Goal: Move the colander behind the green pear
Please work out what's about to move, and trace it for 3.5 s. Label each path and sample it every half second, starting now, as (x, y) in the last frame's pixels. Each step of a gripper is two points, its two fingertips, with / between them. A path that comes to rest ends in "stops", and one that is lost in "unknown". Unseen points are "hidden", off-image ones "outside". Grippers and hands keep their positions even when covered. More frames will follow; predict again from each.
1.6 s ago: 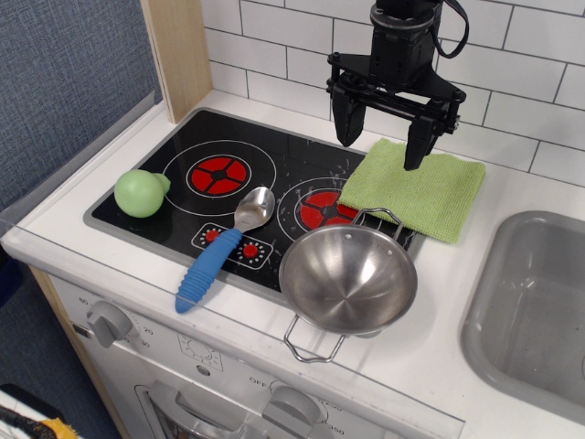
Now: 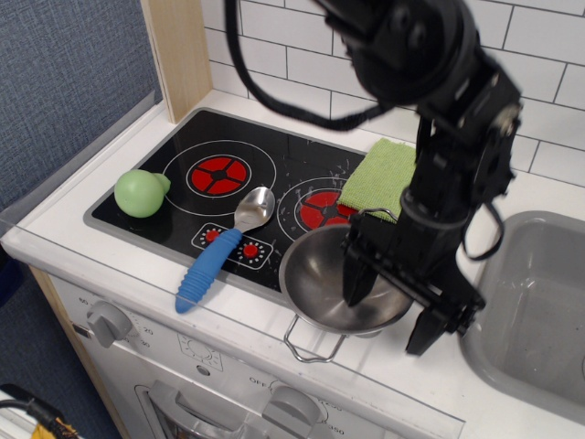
silver metal colander: (348, 282) (348, 277) (324, 222) (276, 153) (227, 122) (212, 124) (222, 127) (223, 127)
black robot gripper: (352, 304)/(414, 353) (368, 305)/(399, 333) (367, 236)/(383, 253) (317, 157)/(332, 171) (259, 127)/(272, 136) (242, 128)/(260, 140) (238, 134)/(276, 147) (237, 128)/(290, 146)

